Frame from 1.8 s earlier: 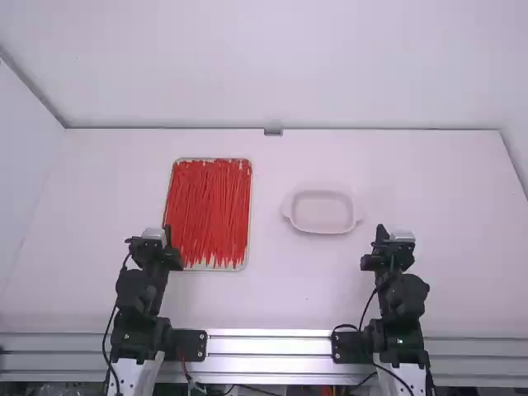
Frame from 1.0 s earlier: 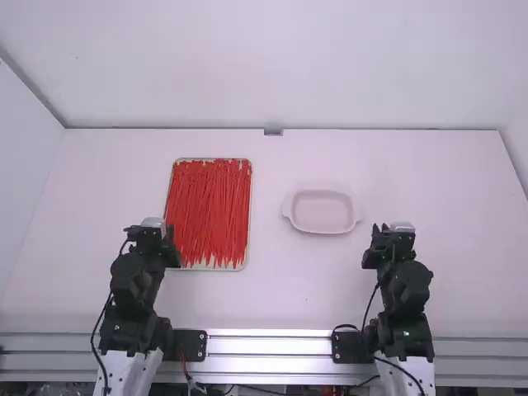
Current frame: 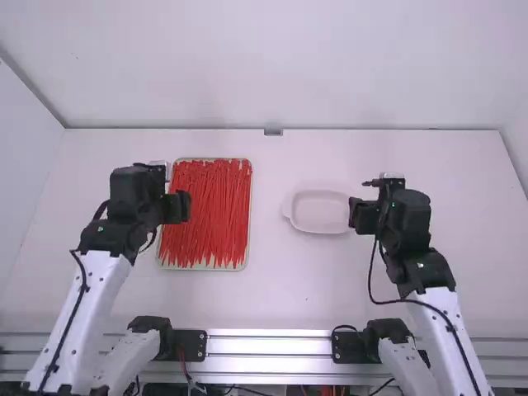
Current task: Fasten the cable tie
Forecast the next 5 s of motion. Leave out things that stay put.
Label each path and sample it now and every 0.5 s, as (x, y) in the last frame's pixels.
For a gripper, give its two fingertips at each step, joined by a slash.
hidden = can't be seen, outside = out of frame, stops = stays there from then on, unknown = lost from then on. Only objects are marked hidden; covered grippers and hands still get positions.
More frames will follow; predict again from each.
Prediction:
robot's left gripper: (163, 198)/(191, 197) (165, 190)/(199, 187) (161, 191)/(197, 188) (161, 184)/(196, 182) (167, 172)/(200, 172) (167, 173)/(194, 171) (175, 182)/(189, 181) (181, 179)/(190, 178) (185, 177)/(191, 177) (186, 183)/(191, 182) (188, 182)/(189, 182)
robot's right gripper: (350, 198)/(379, 198) (338, 186)/(374, 186) (334, 183)/(371, 184) stops

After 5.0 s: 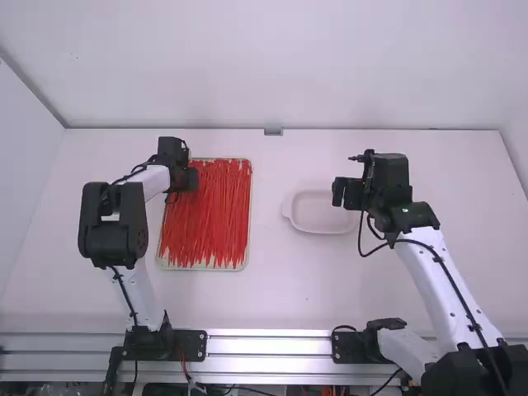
red cable tie: (172, 212) (172, 212) (172, 212) (172, 212) (172, 212) (172, 212) (172, 212) (172, 212) (171, 208) (173, 187) (189, 179)
robot's left gripper: (188, 182)/(189, 182) (185, 182)/(192, 182) (187, 182)/(191, 182) (187, 182)/(191, 182) (187, 182)/(190, 182) (188, 185)/(191, 185) (188, 184)/(190, 184) (188, 183)/(189, 183) (186, 172)/(187, 172) (175, 132)/(176, 131) (170, 144)/(171, 144)
robot's right gripper: (334, 185)/(370, 186) (334, 185)/(370, 187) (334, 185)/(370, 186) (334, 185)/(370, 187) (334, 185)/(369, 187) (334, 185)/(370, 187) (334, 185)/(370, 187) (334, 185)/(369, 187) (334, 185)/(370, 187) (332, 180)/(367, 181) (322, 180)/(355, 179)

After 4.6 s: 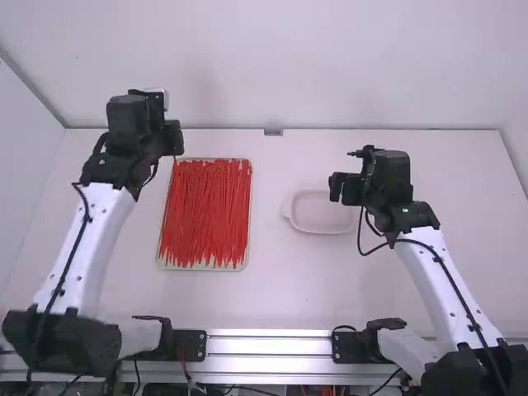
red cable tie: (174, 181) (193, 178) (212, 175) (231, 172) (242, 173) (253, 174) (266, 174) (287, 167) (299, 166) (294, 171) (290, 169)
robot's left gripper: (173, 127)/(174, 127) (171, 153)/(173, 153) (192, 148)/(193, 148) (224, 132)/(224, 132) (251, 135)/(251, 135) (258, 134)/(259, 135) (258, 133)/(259, 134) (252, 131)/(266, 140) (268, 113)/(287, 146) (290, 118)/(293, 151) (292, 128)/(292, 146)
robot's right gripper: (330, 179)/(365, 180) (320, 180)/(354, 179) (291, 170)/(323, 161) (255, 172)/(284, 151) (242, 171)/(270, 150) (249, 164)/(262, 155) (256, 159)/(256, 159) (280, 151)/(280, 151) (296, 154)/(296, 154) (290, 158)/(290, 158) (284, 159)/(284, 159)

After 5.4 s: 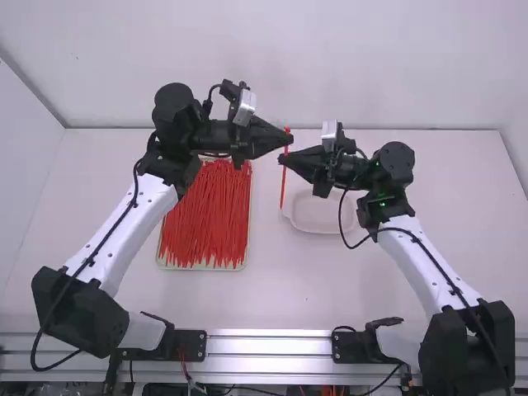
red cable tie: (284, 167) (277, 163) (273, 158) (270, 168) (268, 174) (269, 163) (267, 161) (268, 168) stops
robot's left gripper: (292, 138)/(292, 138) (283, 128)/(283, 128) (275, 117)/(275, 117) (272, 121)/(272, 121) (272, 123)/(272, 123) (263, 101)/(263, 101) (265, 104)/(265, 104) (270, 116)/(270, 116) stops
robot's right gripper: (280, 158)/(280, 158) (276, 181)/(283, 143) (278, 184)/(287, 146) (280, 191)/(288, 147) (301, 201)/(303, 155) (289, 209)/(288, 170) (287, 208)/(286, 174) (277, 213)/(276, 186) (272, 209)/(271, 200) (272, 207)/(272, 202) (271, 205)/(271, 205)

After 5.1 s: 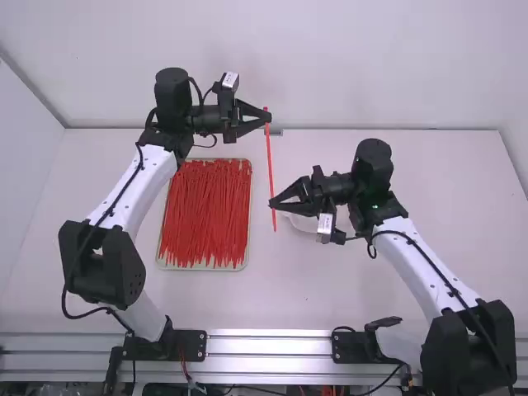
red cable tie: (270, 168) (269, 164) (268, 159) (268, 149) (268, 137) (269, 133) (266, 139) (265, 143) stops
robot's left gripper: (270, 117)/(270, 117) (270, 117)/(270, 117) (270, 118)/(270, 118) (271, 118)/(271, 118) (272, 104)/(272, 104) (274, 109)/(274, 109) (273, 117)/(273, 117) (272, 122)/(272, 122) (272, 122)/(272, 122) (272, 122)/(272, 122) (277, 124)/(277, 124)
robot's right gripper: (271, 205)/(271, 205) (270, 198)/(270, 198) (268, 182)/(268, 182) (267, 188)/(267, 188) (267, 153)/(267, 153) (266, 150)/(266, 150) stops

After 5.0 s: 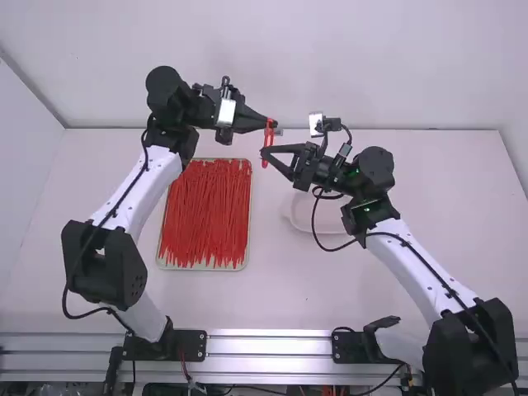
red cable tie: (267, 143) (268, 142) (269, 141) (270, 140) (271, 140) (271, 142) (271, 144) (271, 144) (272, 144) (271, 152) (276, 157)
robot's left gripper: (277, 124)/(277, 124) (275, 123)/(275, 123) (275, 123)/(275, 123) (276, 124)/(276, 124) (281, 127)/(281, 127) (280, 132)/(280, 132) (277, 137)/(277, 137) (277, 137)/(277, 137) (277, 141)/(277, 141) stops
robot's right gripper: (263, 151)/(263, 151) (264, 150)/(264, 150) (265, 147)/(265, 147) (267, 144)/(267, 144) (271, 142)/(271, 142) (273, 144)/(273, 144) (273, 146)/(273, 146) (271, 144)/(271, 144) (271, 142)/(271, 142) (287, 131)/(289, 126) (295, 131)/(299, 122)

